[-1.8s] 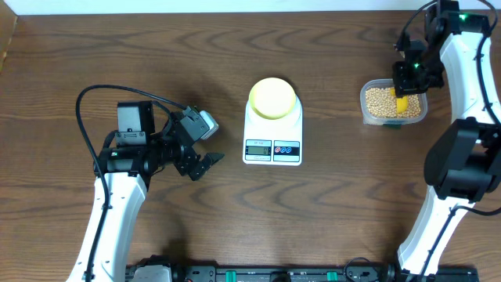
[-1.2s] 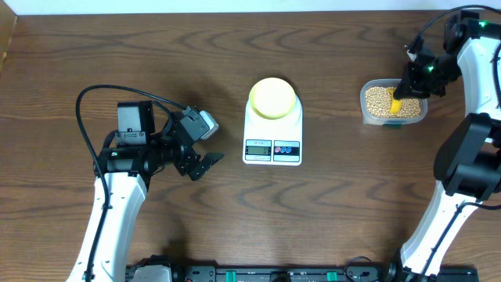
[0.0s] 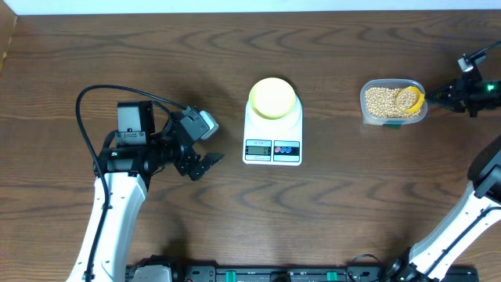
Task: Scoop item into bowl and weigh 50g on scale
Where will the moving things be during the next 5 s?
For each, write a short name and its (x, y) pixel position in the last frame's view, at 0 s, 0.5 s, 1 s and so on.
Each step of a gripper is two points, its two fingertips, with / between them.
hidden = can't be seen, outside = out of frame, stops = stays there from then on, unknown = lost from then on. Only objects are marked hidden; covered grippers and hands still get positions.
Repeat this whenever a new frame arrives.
yellow scoop: (411, 99) (410, 91) (379, 85) (333, 79) (287, 73) (286, 77) (286, 81) (284, 86) (282, 88) (279, 86) (276, 84)
robot's right gripper: (427, 98)/(427, 98) (430, 92)/(430, 92) (397, 85)/(397, 85) (344, 74)/(344, 74) (302, 68)/(302, 68) (284, 70)/(284, 70) (295, 74)/(295, 74) (292, 82)/(292, 82) (283, 81)/(283, 81) (281, 78)/(281, 78) (280, 82)/(280, 82)

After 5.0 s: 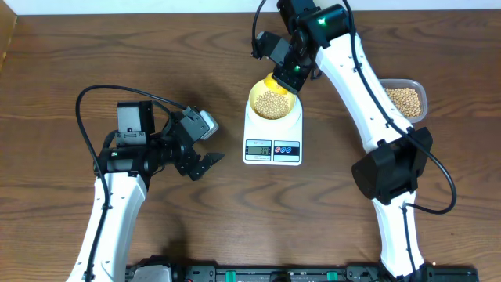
yellow scoop: (276, 84) (274, 72) (272, 60) (347, 69) (404, 80) (394, 98) (394, 99) (394, 100) (410, 98) (402, 88) (356, 82)
robot's right gripper: (280, 82)/(280, 82) (279, 81)/(279, 81) (283, 59)/(283, 59) (395, 53)/(395, 53) (408, 75)/(408, 75) (396, 90)/(396, 90) (396, 91)/(396, 91) (389, 94)/(389, 94) (423, 94)/(423, 94) (418, 86)/(418, 86) (369, 79)/(369, 79)

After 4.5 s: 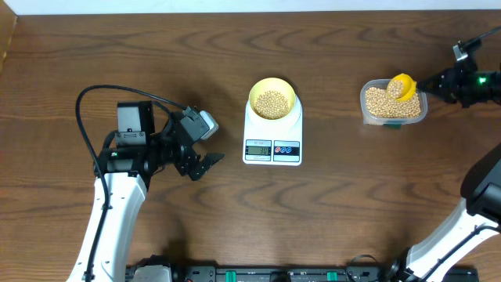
yellow scoop: (402, 88) (356, 82) (306, 79) (278, 89) (276, 89) (274, 85) (273, 83) (282, 70) (325, 69) (387, 82) (391, 91)
robot's right gripper: (418, 86)/(418, 86) (369, 79)/(369, 79) (311, 68)/(311, 68) (284, 85)/(284, 85) (282, 86)/(282, 86) (281, 81)/(281, 81) (272, 84)/(272, 84) (277, 76)/(277, 76) (352, 49)/(352, 49) (407, 73)/(407, 73) (389, 91)/(389, 91)

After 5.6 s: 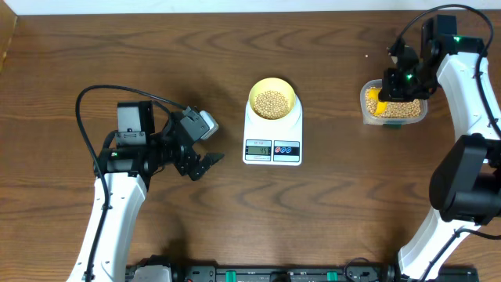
yellow scoop: (378, 100) (392, 95) (389, 83) (334, 74) (287, 78) (273, 88) (274, 84) (271, 86) (271, 87) (268, 88) (270, 91)
robot's right gripper: (380, 97)/(380, 97) (401, 92)/(401, 92) (403, 81)/(403, 81) (348, 71)/(348, 71) (299, 76)/(299, 76) (283, 84)/(283, 84) (280, 82)/(280, 82) (275, 85)/(275, 85) (277, 86)/(277, 86) (272, 89)/(272, 89) (277, 88)/(277, 88)

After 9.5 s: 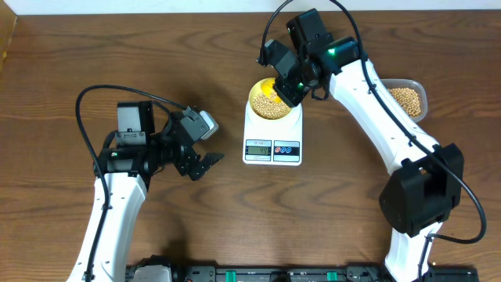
yellow scoop: (272, 90) (273, 89) (275, 87) (274, 87) (282, 83) (304, 71) (325, 59) (354, 67) (384, 79) (407, 90) (405, 94)
robot's right gripper: (277, 90)/(277, 90) (279, 90)/(279, 90) (279, 87)/(279, 87) (280, 87)/(280, 87) (282, 86)/(282, 86) (289, 80)/(289, 80) (323, 56)/(323, 56) (407, 65)/(407, 65) (406, 75)/(406, 75) (399, 86)/(399, 86) (416, 88)/(416, 88)

